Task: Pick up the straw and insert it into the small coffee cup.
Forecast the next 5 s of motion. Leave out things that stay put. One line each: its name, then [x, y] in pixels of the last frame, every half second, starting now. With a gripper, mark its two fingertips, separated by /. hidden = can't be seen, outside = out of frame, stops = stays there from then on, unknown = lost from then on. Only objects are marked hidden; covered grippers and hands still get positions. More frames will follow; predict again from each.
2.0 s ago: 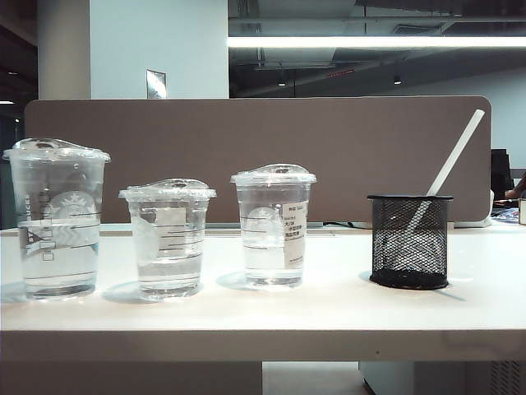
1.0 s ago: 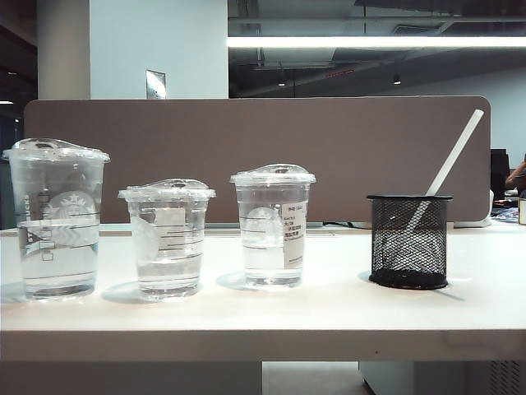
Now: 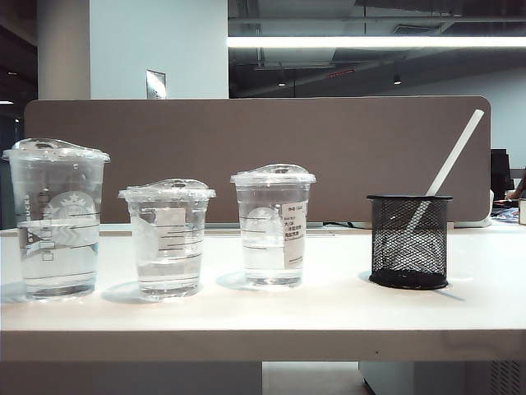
white straw: [431, 193] [431, 193] [431, 193] [431, 193] [431, 193] [431, 193] [431, 193] [431, 193] [431, 193] [433, 193] [423, 169]
black mesh pen holder: [409, 241] [409, 241] [409, 241] [409, 241] [409, 241] [409, 241] [409, 241] [409, 241] [409, 241] [409, 241] [397, 241]
robot's right gripper: outside outside outside outside outside outside outside [520, 217]/outside [465, 161]/[495, 170] [442, 167]/[469, 175] [430, 158]/[436, 160]

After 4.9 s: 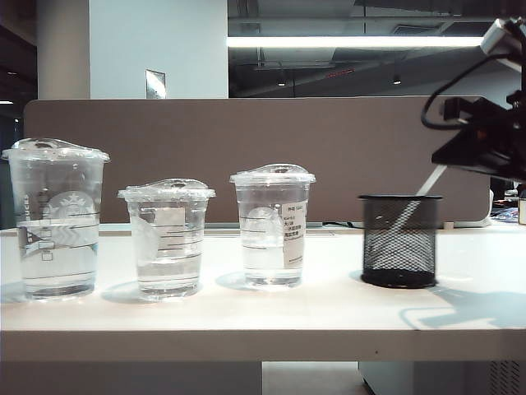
white straw: [425, 189] [417, 97] [289, 19] [222, 67] [199, 137] [182, 189] stops
black mesh pen holder: [399, 241] [388, 241] [384, 240] stops
robot's right gripper: [433, 166]/[440, 168] [419, 98]/[421, 99] outside [212, 4]/[214, 6] [213, 41]/[215, 42] outside outside outside outside [520, 39]/[520, 39] [495, 121]/[496, 122]

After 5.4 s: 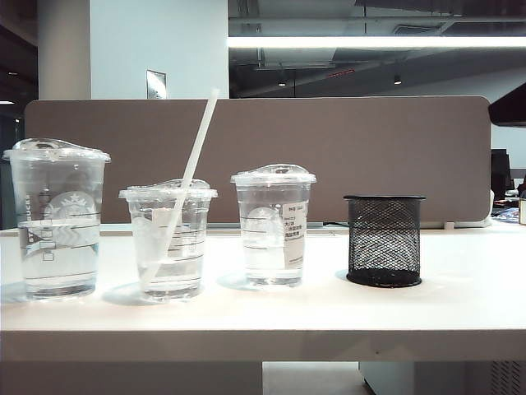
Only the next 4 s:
robot's right gripper: [495, 120]/[496, 121] [495, 120]/[496, 121] [495, 120]/[496, 121] [495, 120]/[496, 121] [497, 121]/[498, 122] outside outside outside outside

